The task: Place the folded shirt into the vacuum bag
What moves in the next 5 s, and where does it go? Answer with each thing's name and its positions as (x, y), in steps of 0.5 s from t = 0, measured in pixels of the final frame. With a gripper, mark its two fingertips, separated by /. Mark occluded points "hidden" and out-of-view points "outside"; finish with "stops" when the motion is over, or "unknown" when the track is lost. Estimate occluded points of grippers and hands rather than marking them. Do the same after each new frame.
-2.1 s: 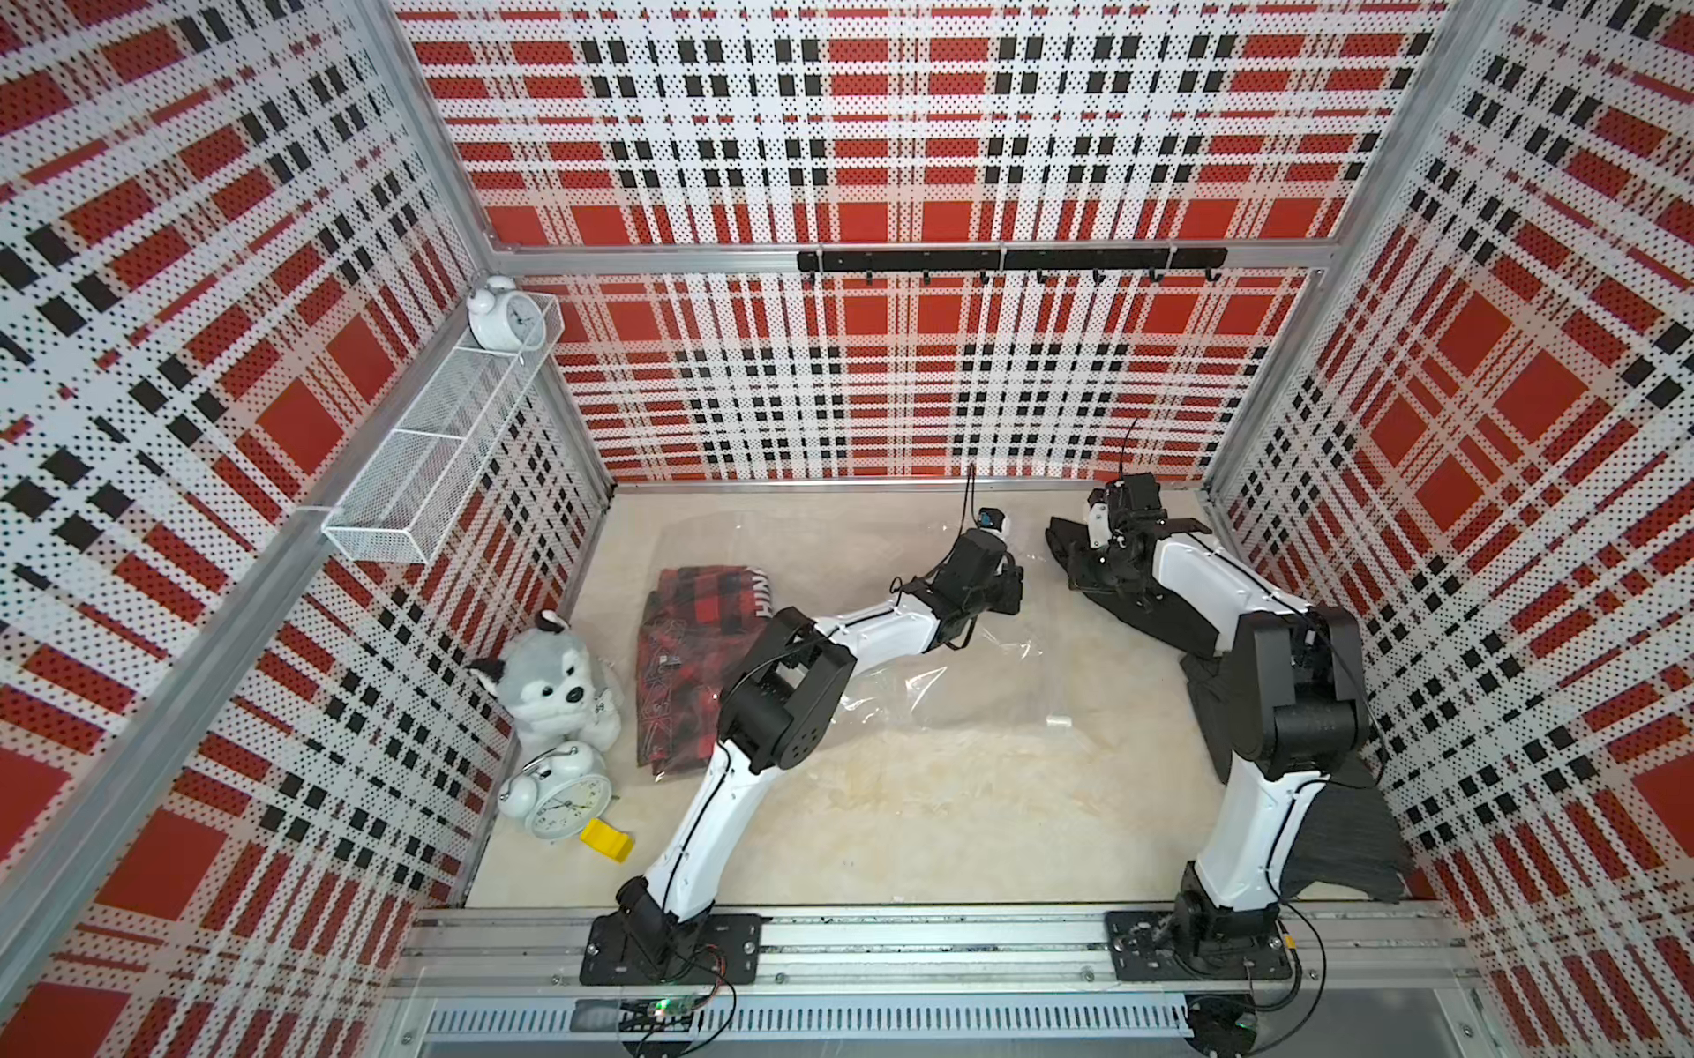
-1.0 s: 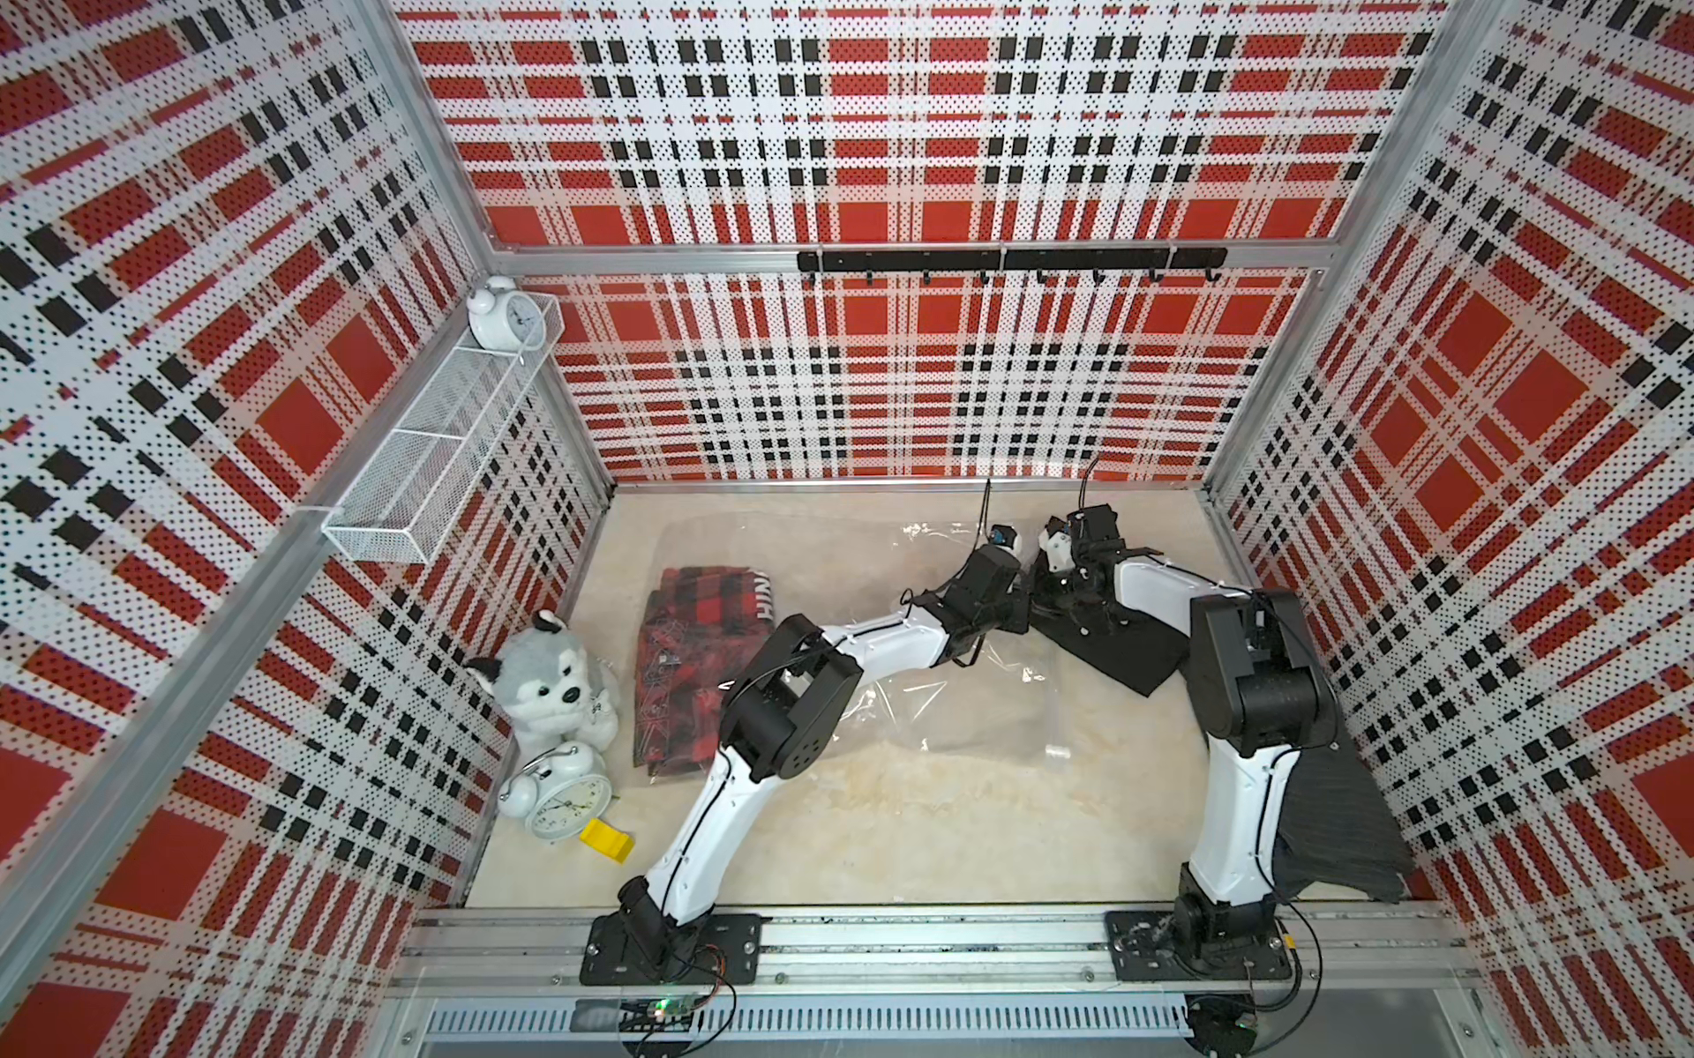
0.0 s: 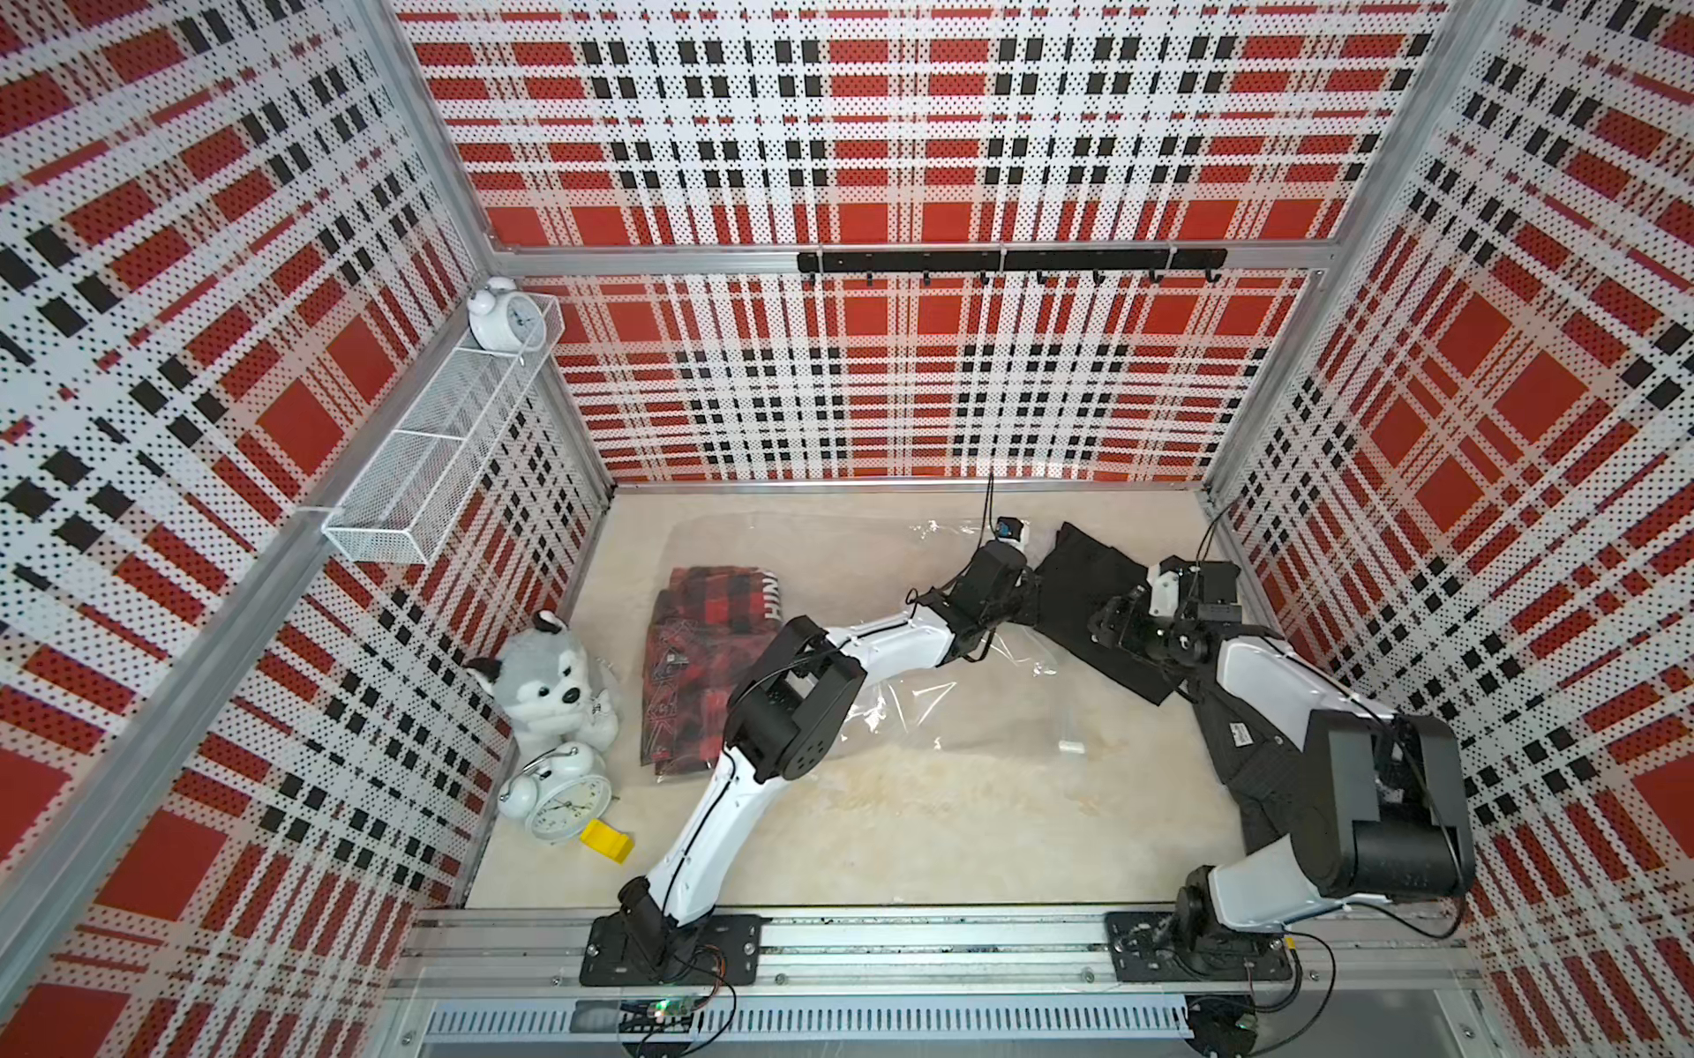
black folded shirt: (1109, 614) (1109, 606) (1096, 619) (1100, 621) (1101, 622) (1101, 622) (1101, 624) (1094, 645) (1083, 664) stops
robot's left gripper: (1037, 586)/(1038, 586) (1034, 588)/(1036, 588) (1011, 617)/(1013, 618) (1017, 614)/(1018, 615) (1018, 611)/(1019, 612) (1018, 611)/(1019, 612) (1025, 617)/(1027, 618) (1027, 618)/(1028, 619) (1033, 604)/(1035, 605) stops
robot's right gripper: (1089, 619)/(1129, 639) (1078, 661)/(1117, 680) (1045, 676)/(1086, 689) (1074, 697)/(1121, 707) (1065, 689)/(1115, 695) (1060, 703)/(1102, 709) (1076, 703)/(1078, 704) (1039, 680)/(1042, 680) (1012, 685)/(1014, 686) (1001, 690)/(1003, 690) (1019, 667)/(1058, 682)

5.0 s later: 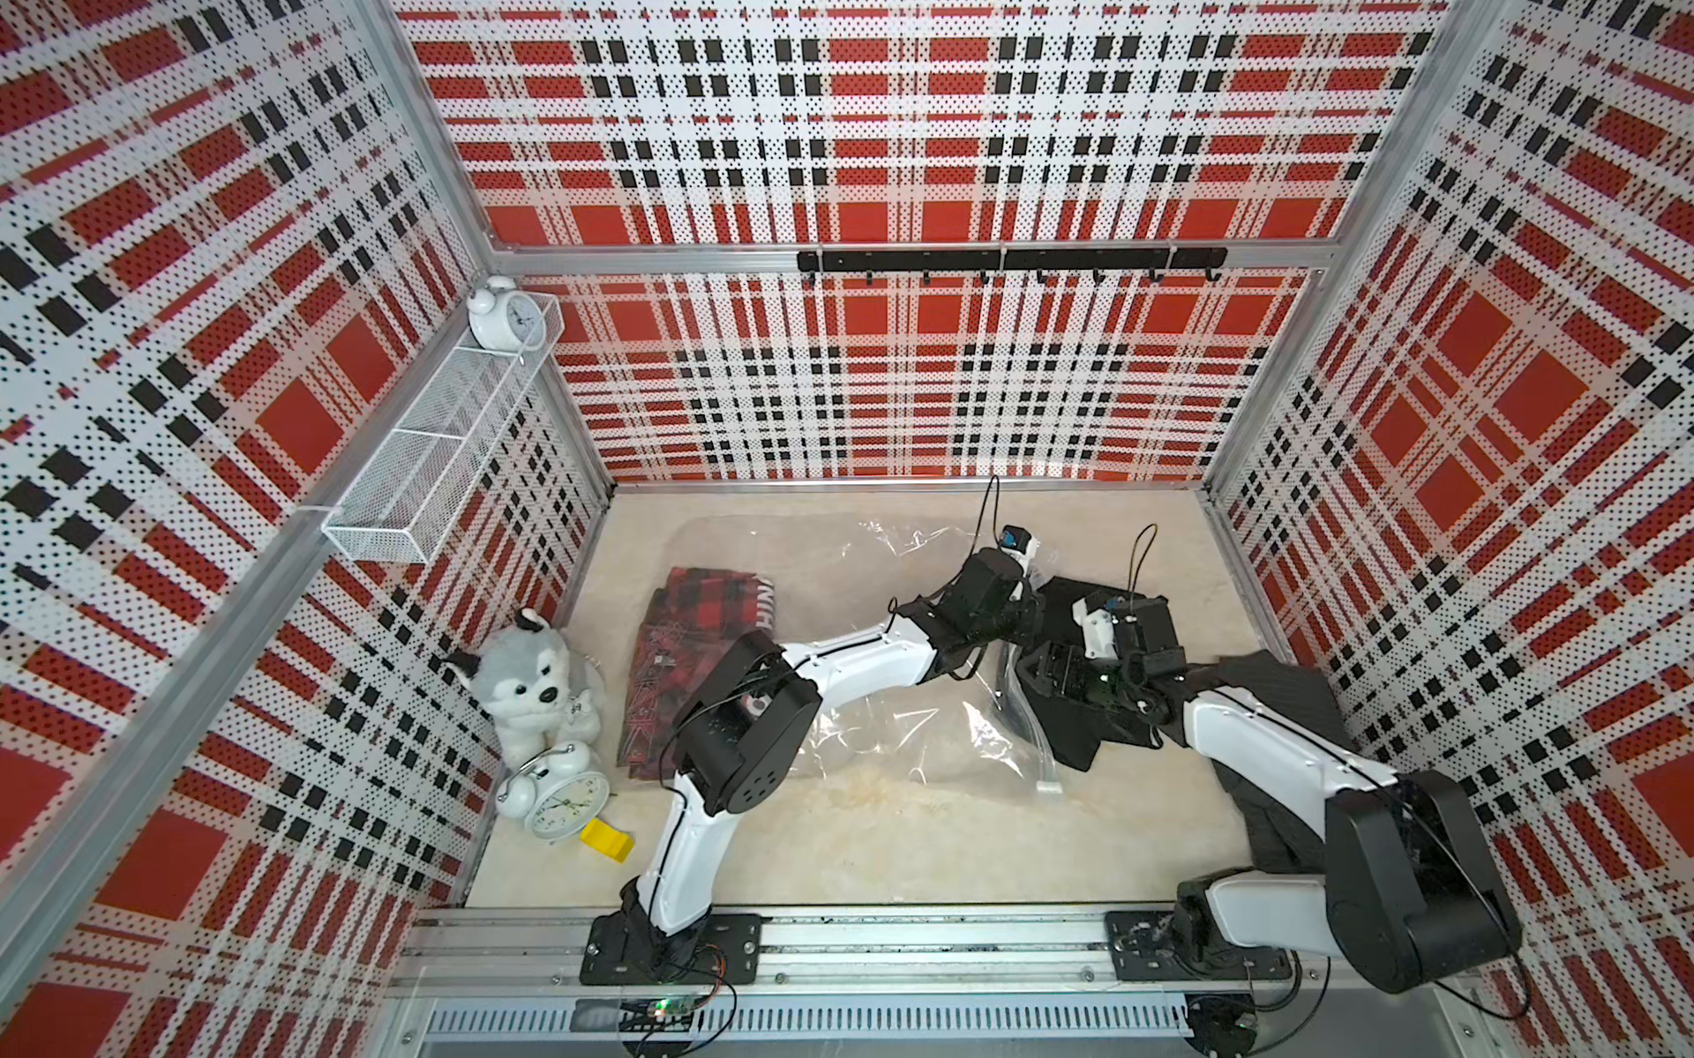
black folded shirt: (1088, 669) (1085, 664) (1085, 664) (1080, 669) (1078, 675) (1076, 680) (1073, 682) (1070, 682) (1056, 682) (1034, 682) (1024, 685)
robot's right gripper: (1019, 667)/(1058, 682) (1116, 615)/(1161, 639) (1118, 605)/(1159, 629) (1102, 615)/(1114, 623) (1081, 606)/(1084, 609) (1059, 598)/(1088, 620) (1100, 653)/(1152, 683) (1097, 694)/(1152, 725) (1096, 702)/(1135, 723) (1070, 705)/(1074, 708) (1022, 717)/(1025, 719)

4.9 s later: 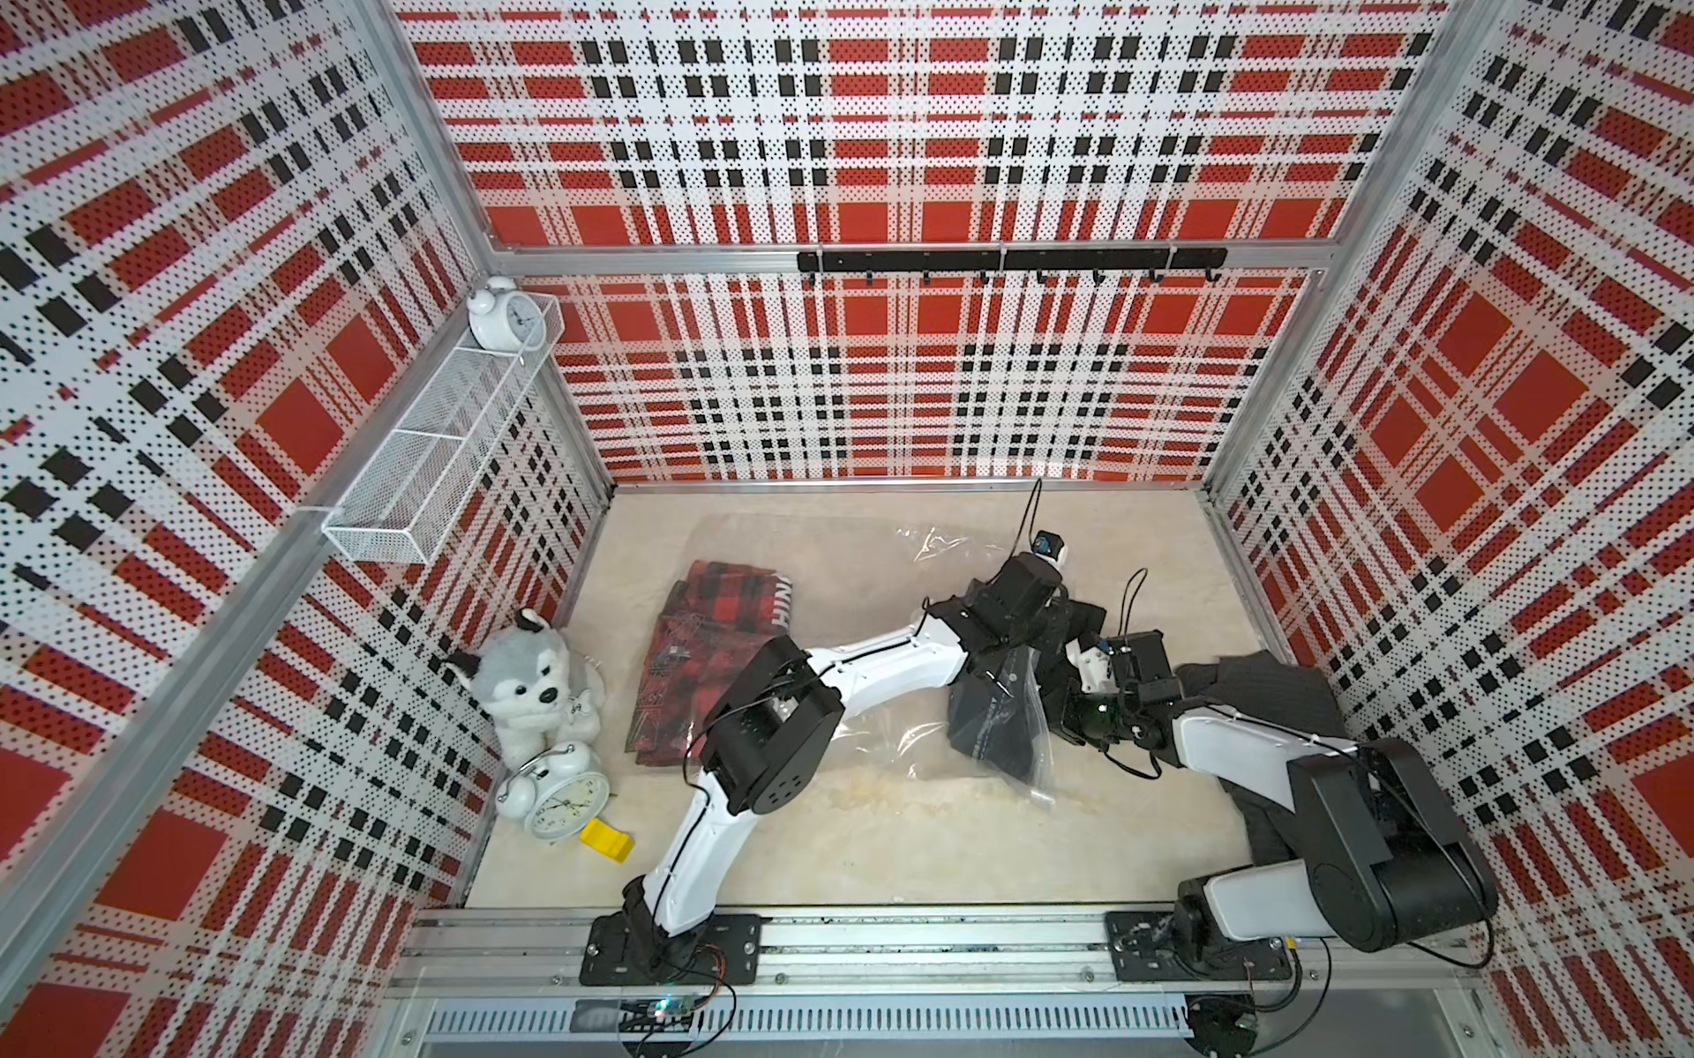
robot's left gripper: (1058, 610)/(1060, 610) (1051, 629)/(1053, 630) (1042, 641)/(1083, 661) (860, 670)/(927, 678) (748, 682)/(807, 662) (788, 619)/(846, 610) (890, 655)/(956, 667) (893, 713)/(955, 729) (999, 648)/(1070, 668) (1019, 669)/(1079, 689) (1035, 672)/(1064, 682)
robot's right gripper: (1027, 713)/(1030, 715) (1044, 711)/(1047, 712) (1044, 715)/(1047, 718) (1043, 716)/(1045, 718) (1047, 714)/(1050, 716) (1048, 703)/(1051, 705) (1072, 697)/(1076, 699) (1060, 694)/(1063, 696) (1050, 719)/(1052, 721) stops

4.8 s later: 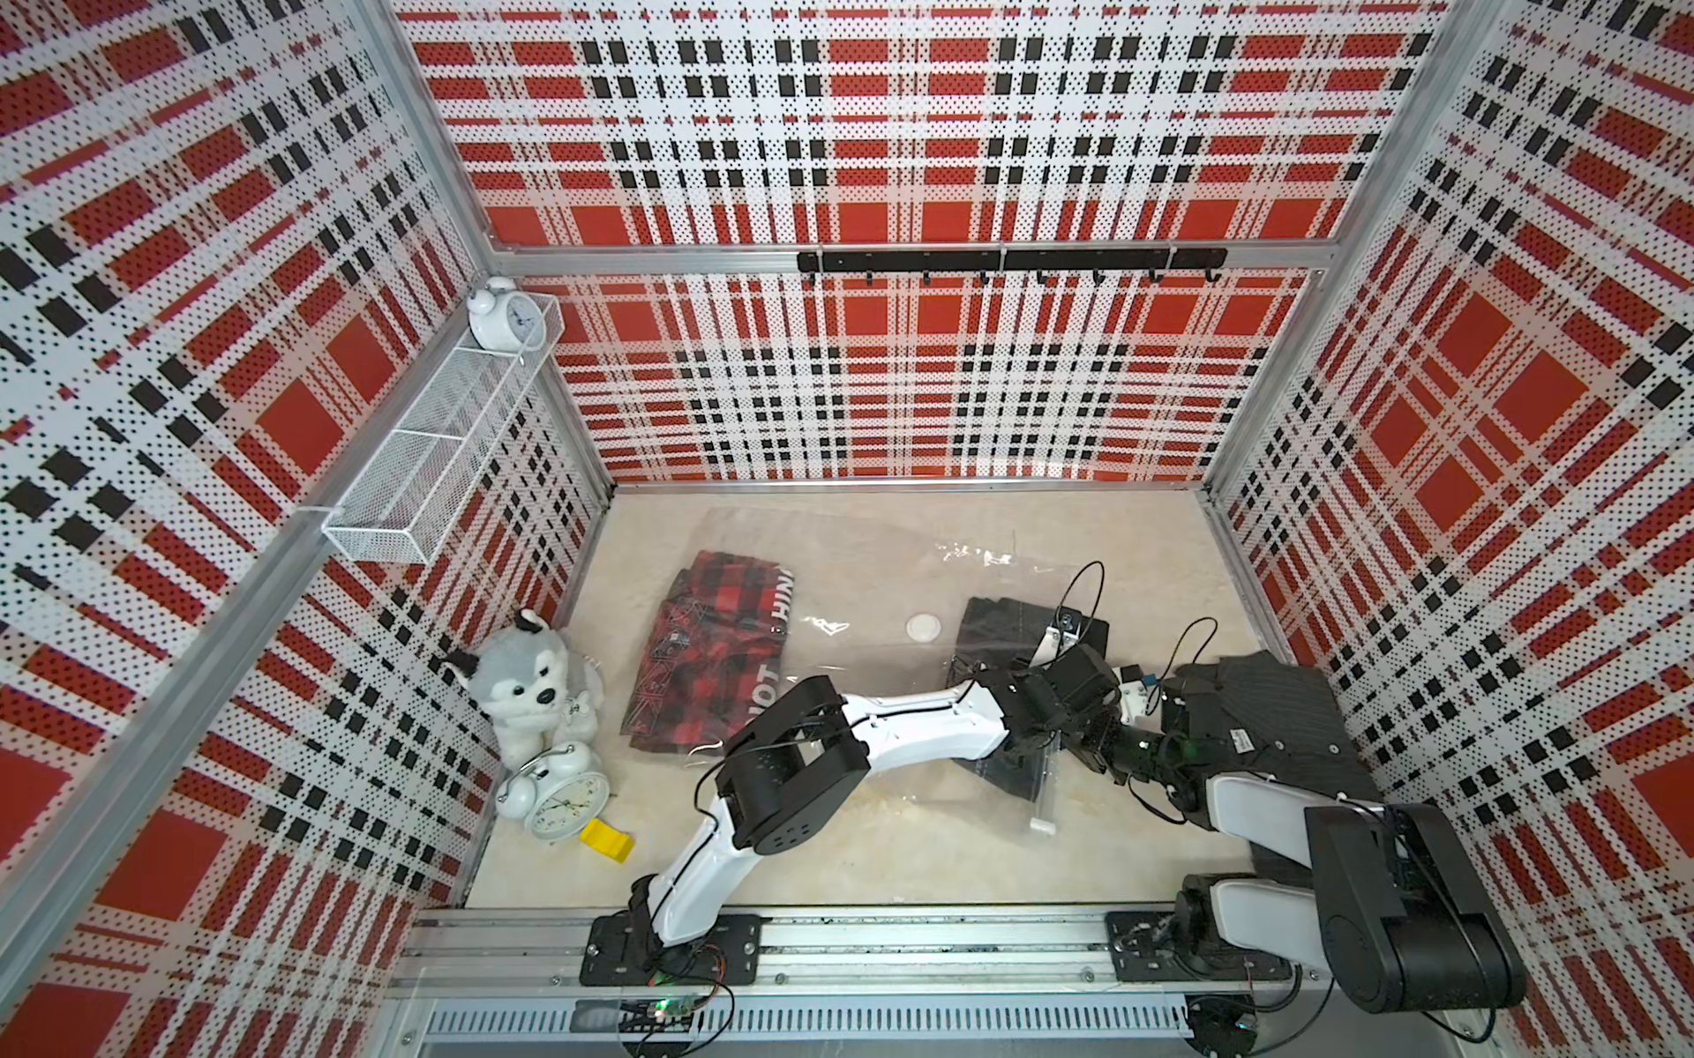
black folded shirt: (1024, 690) (1024, 688) (1021, 688) (1012, 692) (996, 698) (998, 696) (998, 696) (985, 688) (961, 673) (934, 659) (911, 656)
robot's left gripper: (1036, 672)/(1071, 684) (1023, 668)/(1054, 678) (1034, 674)/(1035, 674) (1057, 657)/(1059, 658) (1059, 650)/(1061, 650) (1049, 649)/(1051, 650) (1050, 652)/(1052, 652) (1050, 653)/(1052, 654) (1059, 659)/(1061, 660) stops
robot's right gripper: (1048, 727)/(1049, 730) (1047, 727)/(1049, 729) (1047, 727)/(1049, 730) (1030, 723)/(1032, 725) (1009, 732)/(1017, 744) (1061, 682)/(1092, 704) (1058, 704)/(1084, 723) (1047, 696)/(1049, 698) (999, 691)/(1001, 693) (987, 653)/(988, 654) (947, 658)/(948, 659)

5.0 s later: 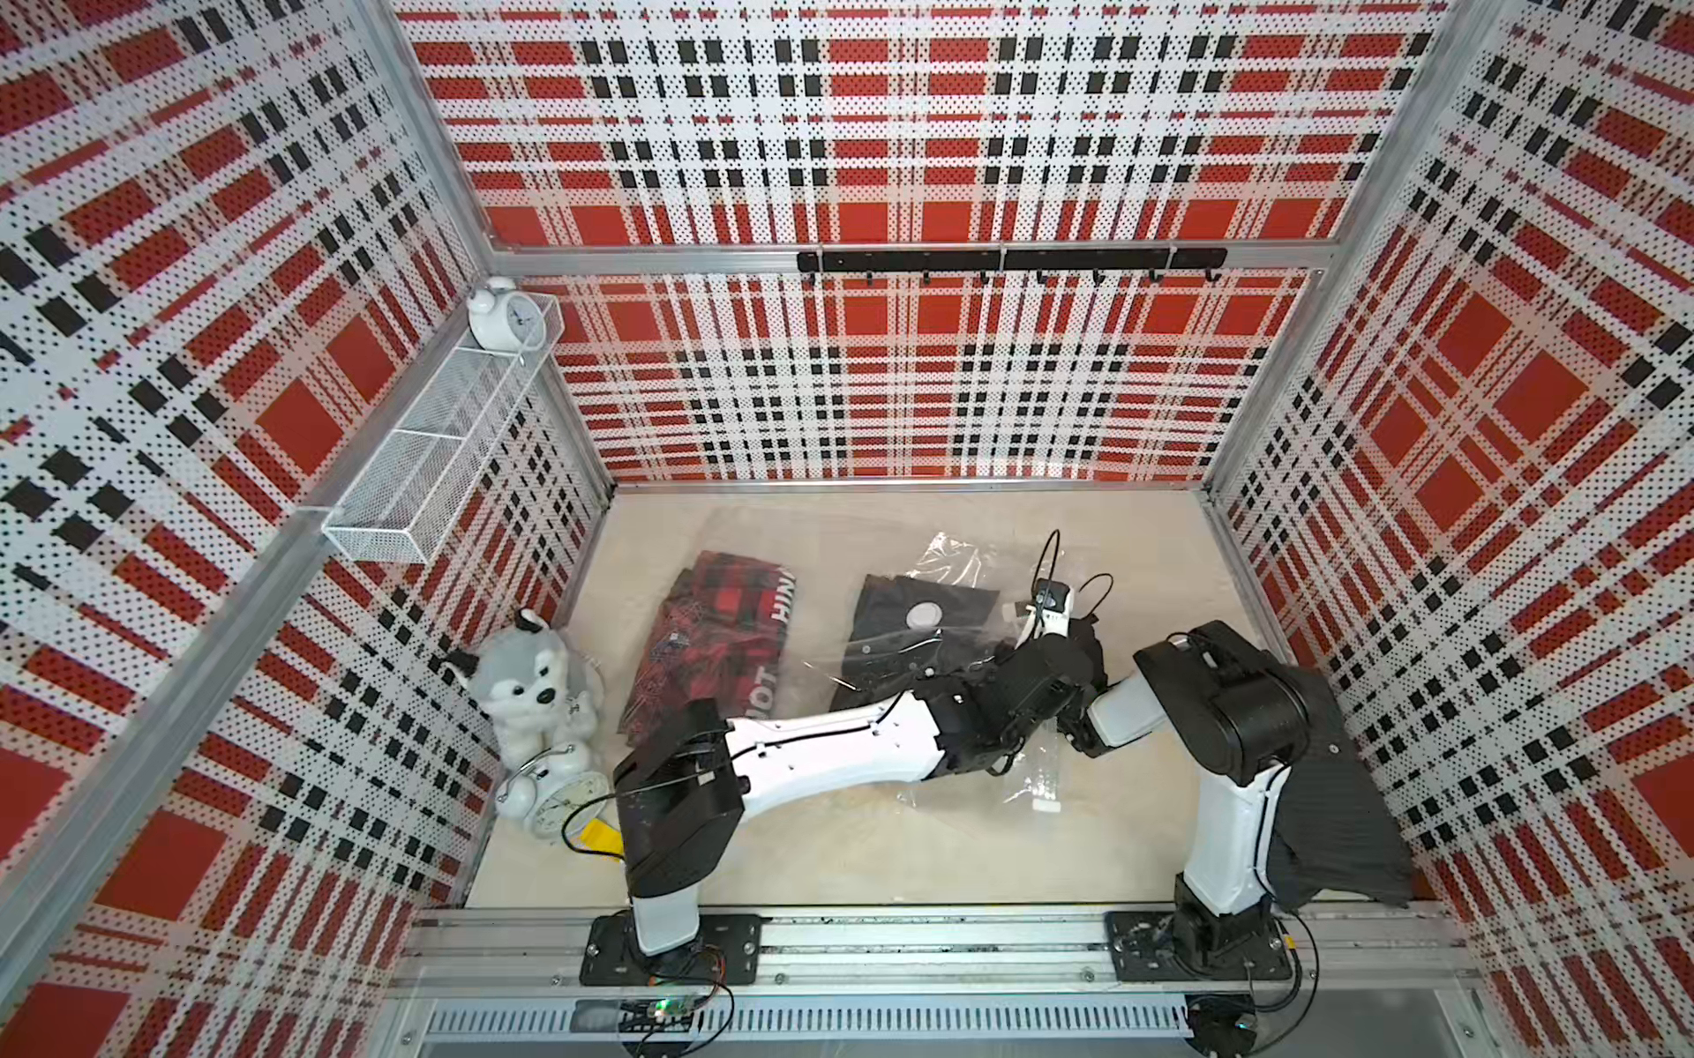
black folded shirt: (911, 656) (908, 659) (900, 656) (865, 649) (850, 648) stops
robot's left gripper: (1068, 650)/(1071, 651) (1063, 635)/(1065, 636) (1064, 636)/(1066, 636) (1069, 636)/(1071, 636) (1059, 631)/(1061, 632) (1061, 630)/(1063, 631) (1062, 621)/(1064, 621) (1021, 626)/(1023, 626) (972, 590)/(974, 590) (1025, 618)/(1027, 619) (1072, 652)/(1074, 653)
robot's right gripper: (947, 658)/(948, 659) (948, 658)/(962, 672) (951, 662)/(958, 667) (901, 639)/(903, 641) (891, 643)/(893, 646) (898, 660)/(920, 676) (965, 684)/(997, 703) (983, 649)/(1010, 666) (977, 619)/(1011, 636) (1104, 636)/(1154, 662) (1185, 667)/(1237, 705)

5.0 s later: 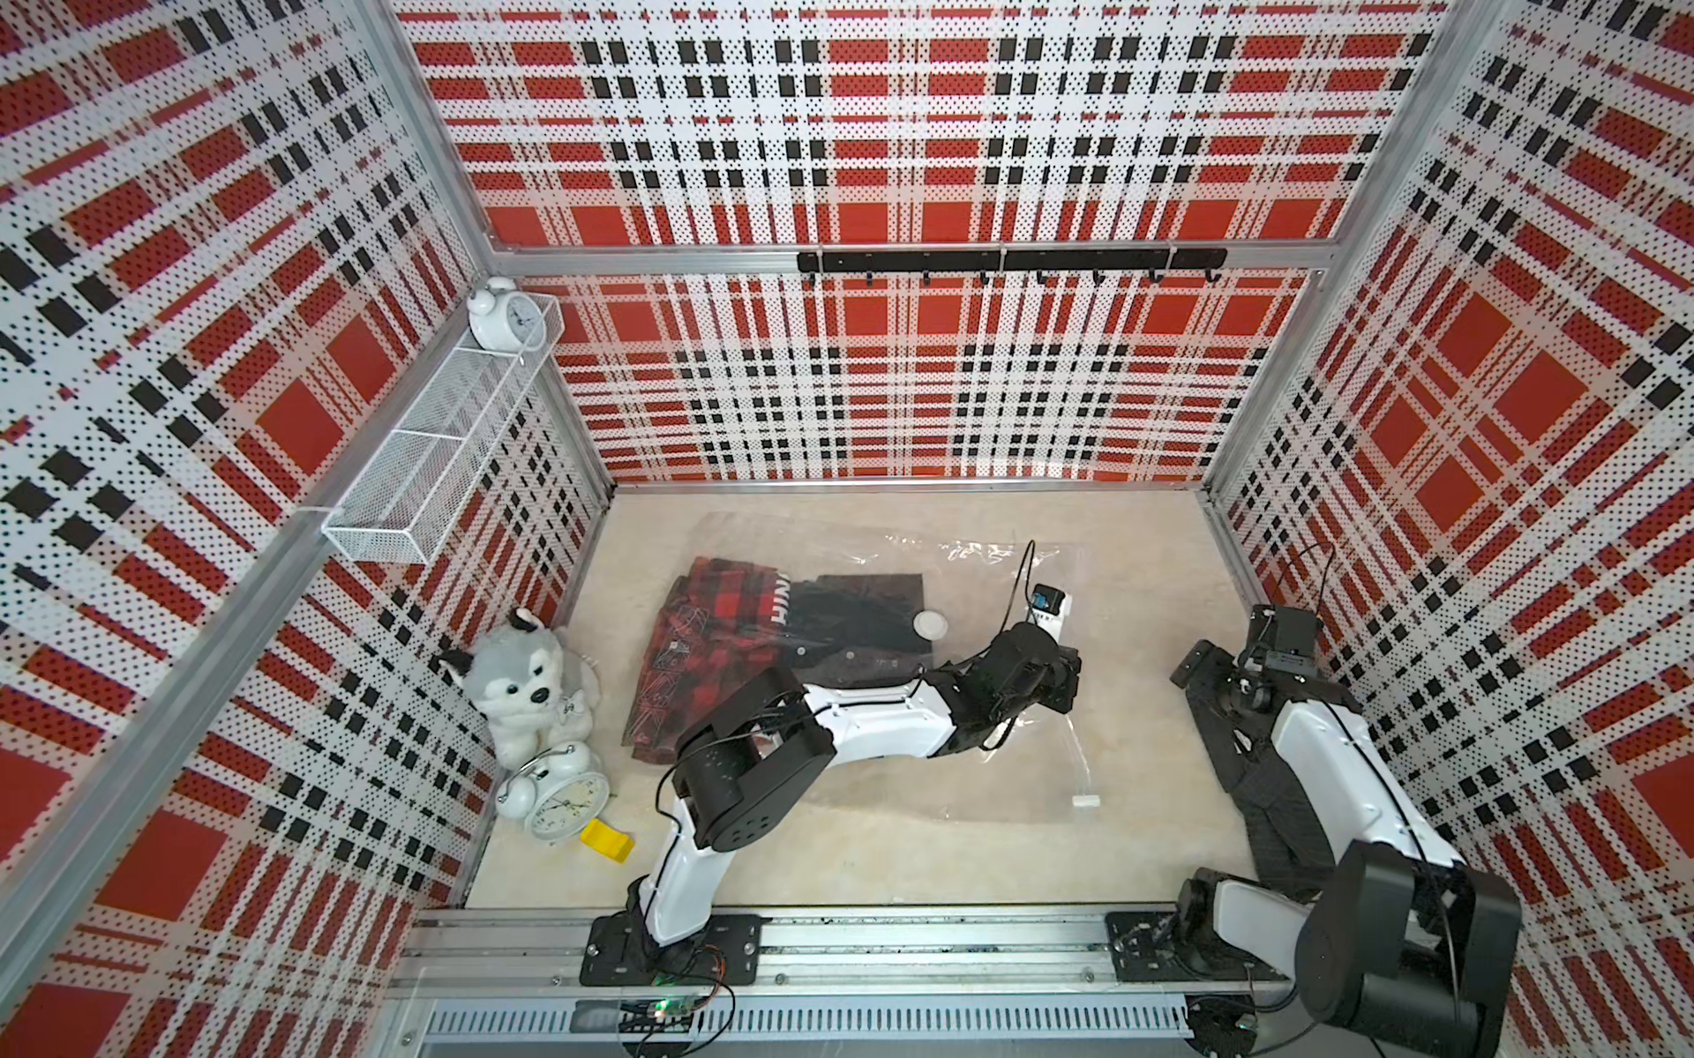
dark gray folded shirt: (1297, 778) (1273, 759) (1215, 712) (1212, 712) (1207, 709) (1214, 711) (1198, 716) (1170, 708) (1167, 702) (1163, 692) (1160, 688)
robot's right gripper: (1185, 667)/(1237, 705) (1157, 667)/(1193, 699) (1102, 632)/(1135, 664) (1106, 626)/(1150, 639) (1095, 640)/(1135, 642) (1118, 643)/(1122, 644) (1111, 639)/(1115, 641) (1069, 637)/(1072, 639) (1058, 640)/(1060, 643) (1060, 611)/(1061, 614) (1063, 601)/(1092, 631)

